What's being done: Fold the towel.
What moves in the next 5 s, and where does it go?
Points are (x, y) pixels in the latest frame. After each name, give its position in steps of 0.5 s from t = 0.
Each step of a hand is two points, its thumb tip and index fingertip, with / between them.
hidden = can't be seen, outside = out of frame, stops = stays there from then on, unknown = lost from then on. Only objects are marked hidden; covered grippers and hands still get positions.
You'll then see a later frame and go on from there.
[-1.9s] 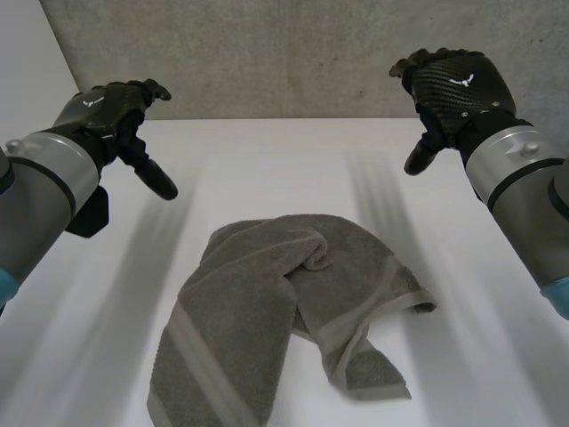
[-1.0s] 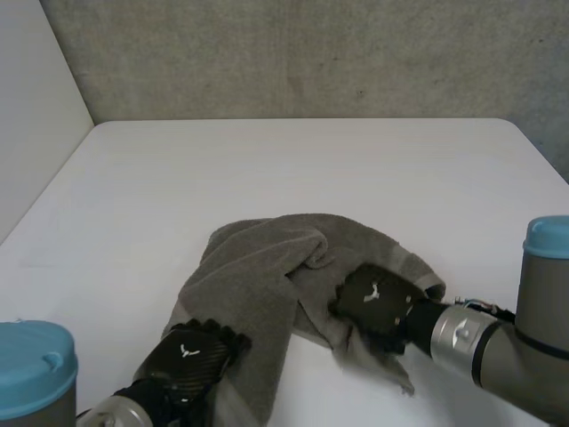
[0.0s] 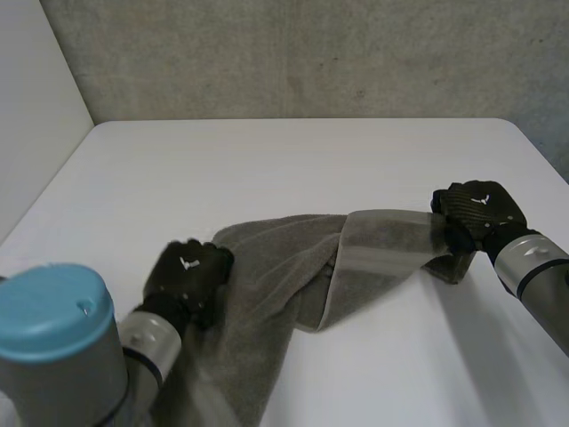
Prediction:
gray towel: (286, 297) (286, 297) (286, 297) (291, 283) (292, 280) (292, 281) (296, 246) (300, 210) (305, 210) (310, 234) (313, 248)
left robot hand: (206, 321)/(229, 262) (237, 397)/(274, 334) (241, 415)/(278, 353) (204, 315)/(225, 262) (190, 275)/(204, 205) (184, 257)/(193, 164) (166, 203)/(174, 140) (148, 148)/(154, 115) (150, 170)/(159, 146) (167, 243)/(180, 212) (178, 291)/(195, 255)
right robot hand: (452, 244)/(437, 212) (455, 245)/(439, 214) (453, 248)/(438, 217) (453, 247)/(438, 217) (451, 250)/(437, 221) (449, 254)/(435, 227) (452, 199)/(440, 172) (456, 144)/(444, 118) (460, 166)/(435, 131) (466, 239)/(415, 188) (473, 296)/(411, 232)

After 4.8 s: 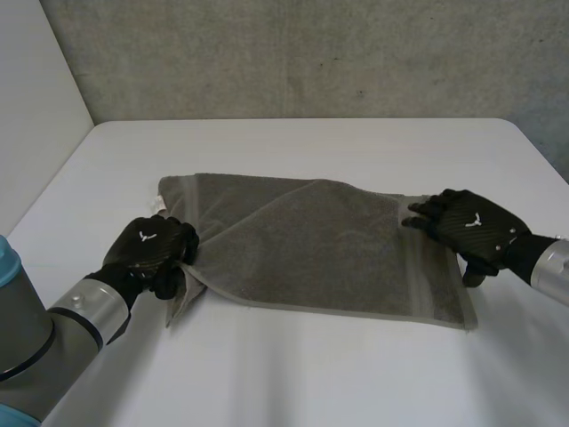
gray towel: (313, 248) (313, 248) (313, 248) (313, 248) (313, 248) (313, 248) (313, 248) (313, 247) (311, 245) (309, 244) (313, 235)
left robot hand: (177, 286)/(193, 252) (179, 298)/(198, 261) (183, 315)/(207, 256) (188, 329)/(211, 239) (190, 325)/(208, 235) (191, 324)/(210, 234) (193, 327)/(213, 236) (194, 327)/(214, 237) (204, 324)/(222, 236) (216, 319)/(232, 235) (211, 298)/(223, 231)
right robot hand: (469, 283)/(404, 222) (479, 316)/(422, 246) (480, 332)/(430, 259) (471, 324)/(427, 256) (464, 311)/(427, 252) (456, 307)/(422, 259) (448, 311)/(414, 260) (446, 302)/(417, 251) (452, 282)/(430, 242) (458, 260)/(445, 232) (482, 230)/(475, 211)

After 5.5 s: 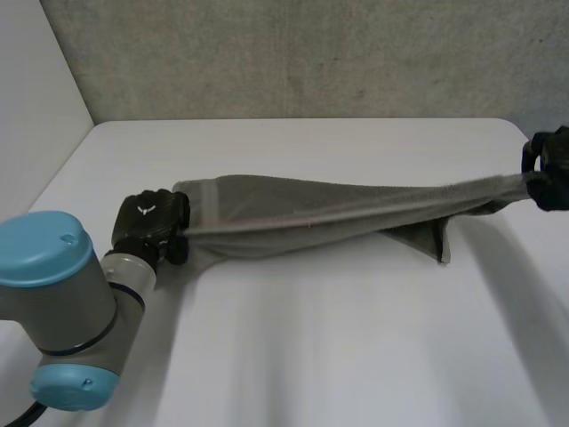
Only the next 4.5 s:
gray towel: (327, 214) (335, 164) (311, 184) (304, 189) (300, 192) (305, 216) (318, 228) (322, 225) (322, 229) (372, 233)
left robot hand: (182, 250)/(185, 225) (125, 105)/(133, 68) (145, 92)/(150, 68) (142, 131)/(148, 109) (134, 182)/(141, 162) (137, 225)/(147, 206) (172, 205)/(183, 186) (193, 202)/(213, 150) (189, 251)/(216, 169) (190, 264)/(211, 176)
right robot hand: (532, 188)/(527, 170) outside (455, 85)/(438, 59) (460, 128)/(444, 104) (467, 181)/(450, 161) (481, 234)/(462, 218) (477, 219)/(459, 202) (469, 205)/(443, 157) (470, 266)/(445, 217) (546, 238)/(532, 205)

